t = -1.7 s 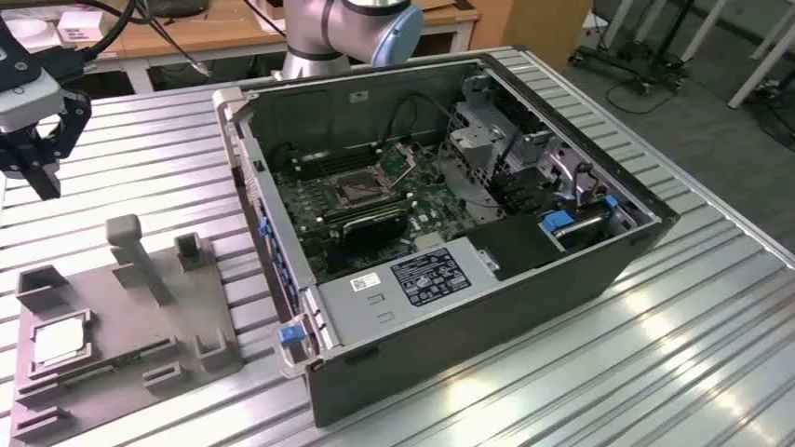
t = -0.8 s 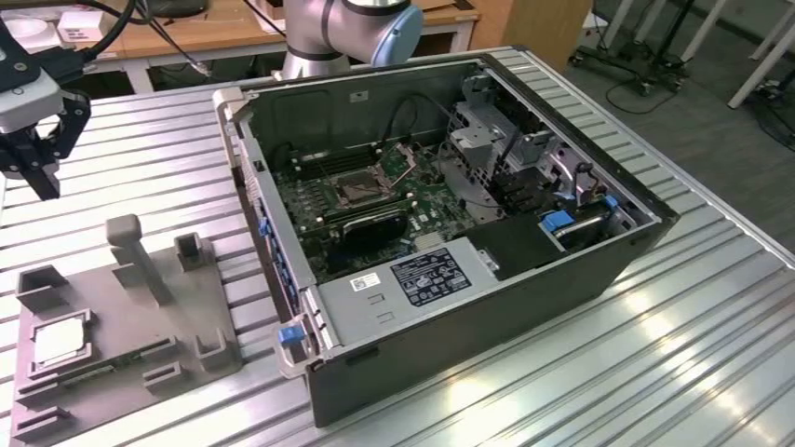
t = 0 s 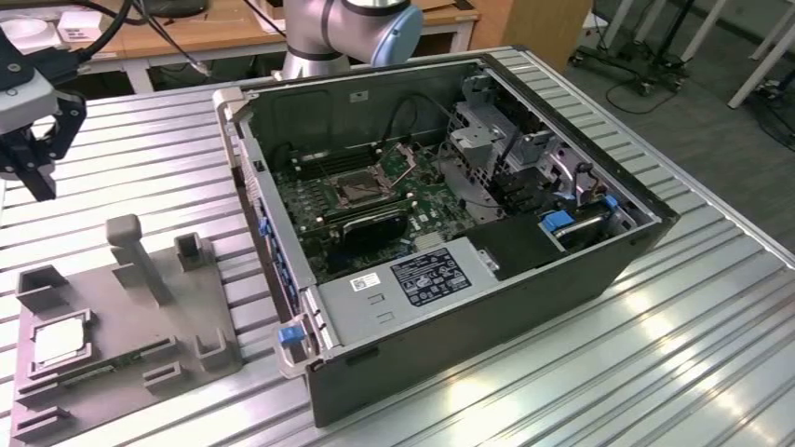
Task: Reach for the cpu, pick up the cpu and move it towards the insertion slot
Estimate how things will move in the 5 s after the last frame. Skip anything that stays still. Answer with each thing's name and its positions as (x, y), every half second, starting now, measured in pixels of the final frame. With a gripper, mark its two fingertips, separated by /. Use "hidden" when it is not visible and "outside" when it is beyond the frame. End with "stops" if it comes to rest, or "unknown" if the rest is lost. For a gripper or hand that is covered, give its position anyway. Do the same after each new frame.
gripper: (52, 193)/(51, 193) (33, 197)/(33, 197) (16, 201)/(15, 201) (11, 202)/(10, 202) (11, 202)/(10, 202) (5, 203)/(4, 203) outside outside outside outside outside

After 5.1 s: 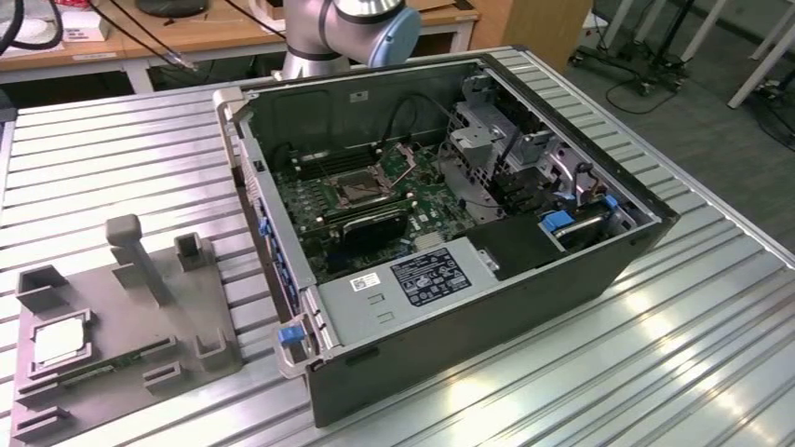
gripper: outside outside (1, 242)/outside (13, 259)/outside (25, 263)/outside (32, 267)/outside (37, 270)/outside (42, 274)/outside (47, 279)/outside stops

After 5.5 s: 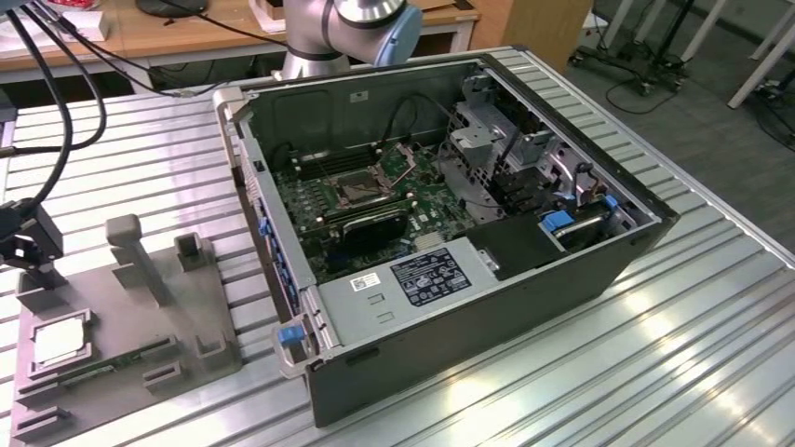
gripper: (51, 283)/outside (52, 283)/outside (56, 287)/outside (63, 291)/outside (67, 297)/outside (72, 303)/outside (76, 307)/outside (79, 311)/outside (83, 314)/(4, 339) (86, 318)/(7, 343) (88, 321)/(11, 346)

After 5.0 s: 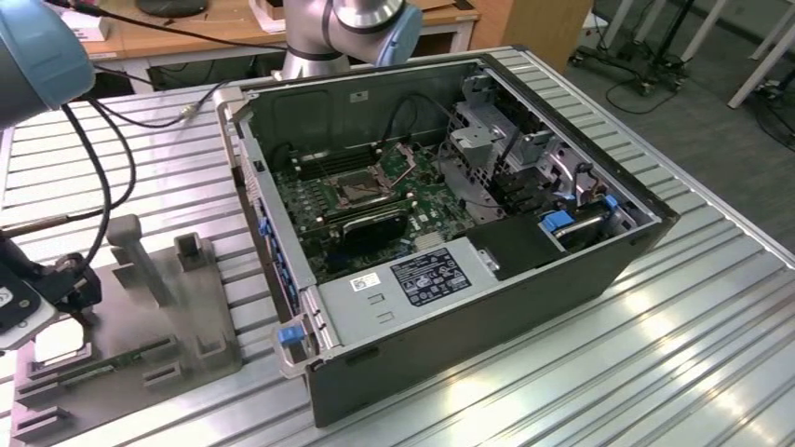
gripper: (88, 321)/(11, 346) (91, 324)/(15, 349) (94, 327)/(19, 351) (96, 329)/(22, 353) (98, 330)/(24, 354) (98, 331)/(24, 354) (95, 333)/(29, 354) (92, 334)/(34, 353) (91, 334)/(34, 352) (92, 334)/(34, 352) (90, 335)/(41, 351)

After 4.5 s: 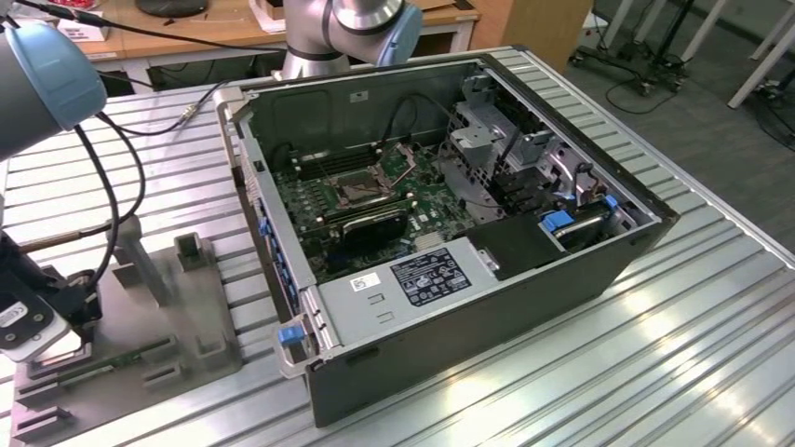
silver square CPU: (57, 339) (57, 339) (57, 340) (57, 340) (57, 340) (56, 339) (54, 336) (52, 334) (49, 331) (47, 329) (45, 327)

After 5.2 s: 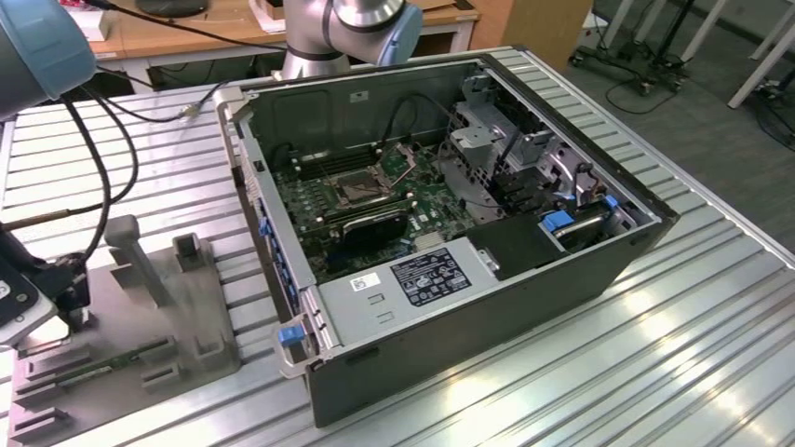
silver square CPU: (43, 325) (41, 322) (39, 319) (36, 317) (33, 314) (30, 312) (27, 309) (25, 307) (21, 303) (17, 300) (15, 297)
gripper: (78, 323)/(29, 338) (75, 320)/(25, 336) (73, 318)/(22, 333) (70, 316)/(20, 331) (68, 314)/(17, 329) (66, 311)/(14, 327) (63, 308)/(10, 324) (60, 305)/(6, 321) (57, 302)/(3, 318) (54, 300)/outside (50, 296)/outside

